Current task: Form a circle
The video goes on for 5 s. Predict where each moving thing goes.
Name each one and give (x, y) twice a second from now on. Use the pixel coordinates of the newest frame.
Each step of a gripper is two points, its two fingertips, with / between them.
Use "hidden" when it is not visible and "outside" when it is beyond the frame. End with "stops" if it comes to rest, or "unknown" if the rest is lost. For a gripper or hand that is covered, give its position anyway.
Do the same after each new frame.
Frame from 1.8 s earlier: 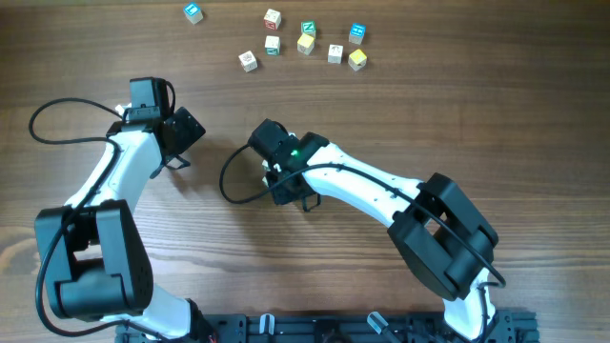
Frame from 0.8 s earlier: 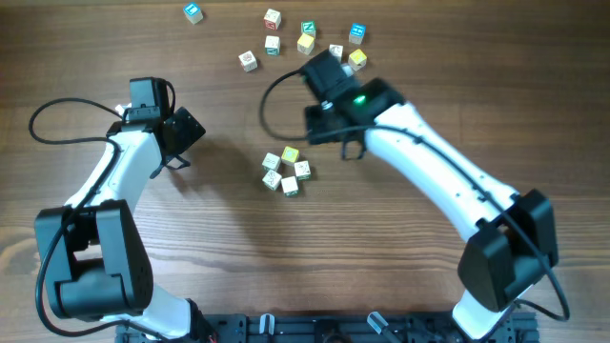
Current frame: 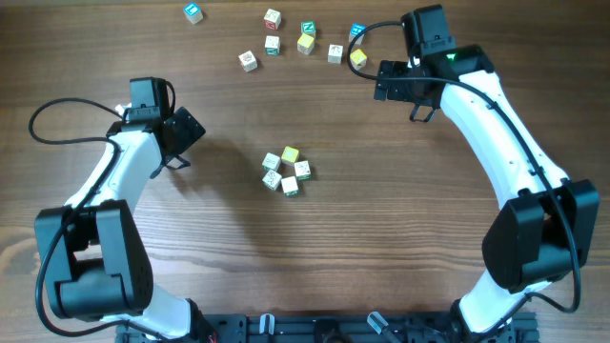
robot's left gripper: (157, 160)/(190, 131) (157, 160)/(191, 131) (139, 147)/(174, 117) (132, 83)/(172, 54) (162, 103)/(200, 83) (179, 175)/(214, 157) (172, 191)/(208, 175) (158, 190)/(199, 177) (157, 182)/(209, 181) stops

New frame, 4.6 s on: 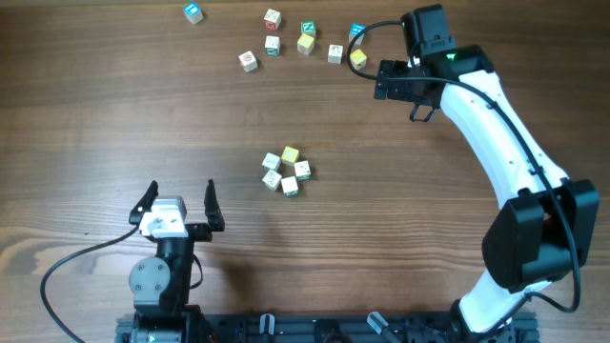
robot's right gripper: (385, 85)/(432, 90) (389, 77)/(438, 84) (410, 82)/(463, 84) (391, 153)/(433, 147) (399, 182)/(439, 179) (409, 188)/(452, 184) (425, 180)/(476, 171) stops

